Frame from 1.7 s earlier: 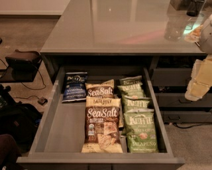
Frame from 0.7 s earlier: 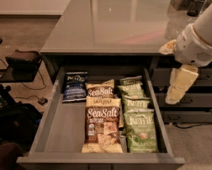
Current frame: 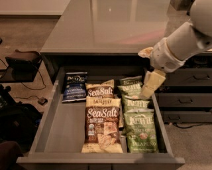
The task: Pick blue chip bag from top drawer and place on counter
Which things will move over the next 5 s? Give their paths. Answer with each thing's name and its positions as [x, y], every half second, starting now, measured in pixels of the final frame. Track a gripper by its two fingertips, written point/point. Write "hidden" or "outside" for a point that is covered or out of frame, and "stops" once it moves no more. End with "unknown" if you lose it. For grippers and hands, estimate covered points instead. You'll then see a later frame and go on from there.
robot gripper: [143, 98]/[138, 54] [127, 96]/[125, 55] [112, 97]/[109, 60] [98, 101]/[93, 66] [90, 102]/[84, 67] [87, 102]/[81, 66] [84, 100]/[81, 66] [81, 97]/[82, 66] [77, 97]/[82, 68] [75, 97]/[81, 70] [73, 96]/[80, 71]

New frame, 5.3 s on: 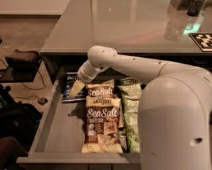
blue chip bag: [75, 87] [75, 87] [75, 87] [75, 87] [75, 87] [75, 87] [75, 88] [75, 86] [76, 85] [85, 79] [93, 74]
robot gripper: [72, 96]/[79, 72] [70, 98]/[78, 74] [69, 100]/[77, 76] [70, 102]/[77, 77] [70, 103]/[77, 78] [70, 101]/[76, 80] [71, 98]/[76, 83] [72, 95]/[75, 85] [74, 92]/[76, 84] [82, 88]/[86, 77] [91, 85]/[95, 71]

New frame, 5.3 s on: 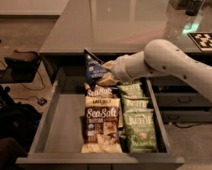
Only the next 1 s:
blue chip bag: [98, 70] [118, 64] [137, 58]
robot gripper: [97, 82]/[101, 66] [116, 76]/[123, 59] [135, 70]/[144, 53]

